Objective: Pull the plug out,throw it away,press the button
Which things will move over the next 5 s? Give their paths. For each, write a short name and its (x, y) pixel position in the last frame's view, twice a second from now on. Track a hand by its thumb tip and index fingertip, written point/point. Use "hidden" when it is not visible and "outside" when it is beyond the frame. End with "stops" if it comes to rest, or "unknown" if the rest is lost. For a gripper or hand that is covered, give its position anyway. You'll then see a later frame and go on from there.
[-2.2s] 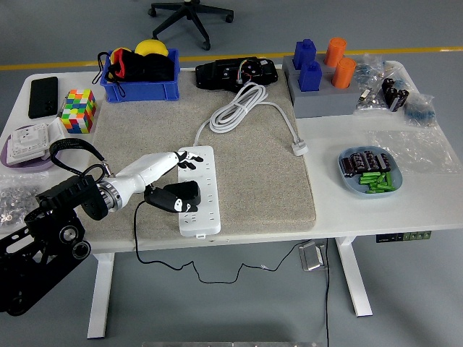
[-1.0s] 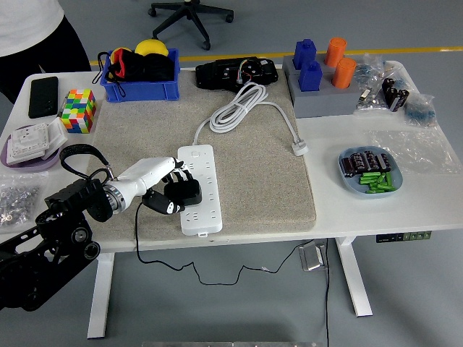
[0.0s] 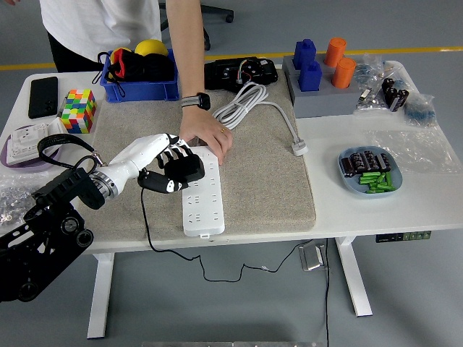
black power adapter plug: (184, 170) (148, 165) (135, 169) (133, 170) (132, 171) (132, 171) (132, 171) (132, 171) hidden hidden hidden
white and black robot hand: (187, 185)/(192, 155) (152, 179)/(154, 151) (143, 180)/(146, 144) (160, 170)/(167, 142) (183, 158)/(193, 141) (186, 166)/(196, 152) (188, 164)/(198, 148) (186, 167)/(197, 153) stops
human hand with watch and ring on the right: (179, 145)/(221, 163) (177, 151)/(221, 163) (190, 145)/(221, 156) stops
human hand on the left: (19, 0)/(14, 4) (34, 13)/(30, 18) (39, 16)/(34, 20) (42, 20)/(38, 25) (46, 26)/(41, 31) (46, 26)/(42, 31) (47, 28)/(43, 33) (48, 28)/(44, 34) stops

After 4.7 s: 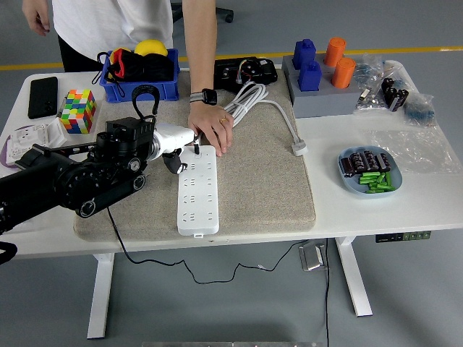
white and black robot hand: (186, 166)/(198, 154) (190, 167)/(200, 155) (191, 158)/(201, 148) (182, 125)/(190, 109) (135, 93)/(129, 64) (58, 99)/(56, 70) (35, 94)/(42, 69) (20, 89)/(31, 65) (23, 84)/(28, 60) (31, 77)/(31, 59) (26, 77)/(35, 62)
human hand with watch and ring on the right: (193, 145)/(220, 155) (193, 145)/(221, 156) (192, 145)/(220, 155) (191, 125)/(216, 133) (114, 40)/(129, 49) outside outside outside outside outside outside
human hand on the left: (48, 30)/(45, 35) (50, 31)/(46, 36) (49, 32)/(46, 38) (38, 18)/(40, 25) outside outside outside outside outside outside outside

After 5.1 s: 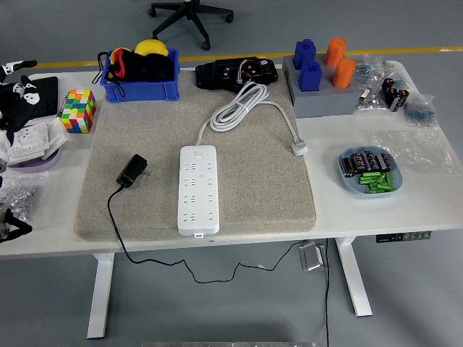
white and black robot hand: (25, 77)/(36, 63) (54, 103)/(37, 59) (21, 85)/(41, 64) (16, 82)/(30, 56) (16, 80)/(28, 53) (21, 80)/(33, 52) (24, 80)/(37, 53) (23, 81)/(36, 54) (21, 79)/(34, 51) (16, 79)/(29, 50) (12, 79)/(25, 50)

